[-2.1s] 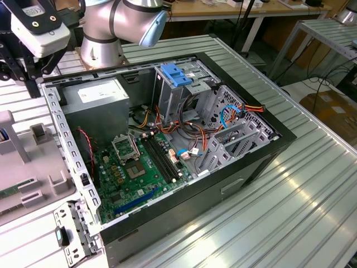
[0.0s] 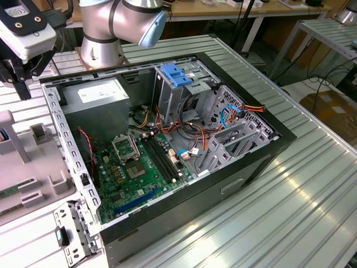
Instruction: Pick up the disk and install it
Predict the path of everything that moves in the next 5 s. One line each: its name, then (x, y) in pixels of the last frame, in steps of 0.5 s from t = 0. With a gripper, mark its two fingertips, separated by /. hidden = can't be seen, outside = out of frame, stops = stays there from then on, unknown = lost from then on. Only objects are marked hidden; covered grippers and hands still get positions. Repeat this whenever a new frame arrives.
gripper: (27, 98)/(27, 99) (25, 99)/(25, 99) (23, 99)/(23, 99) (21, 100)/(20, 100) (14, 101)/(14, 102) (6, 104)/(5, 104) (3, 105)/(3, 105) (1, 105)/(1, 105) outside outside outside

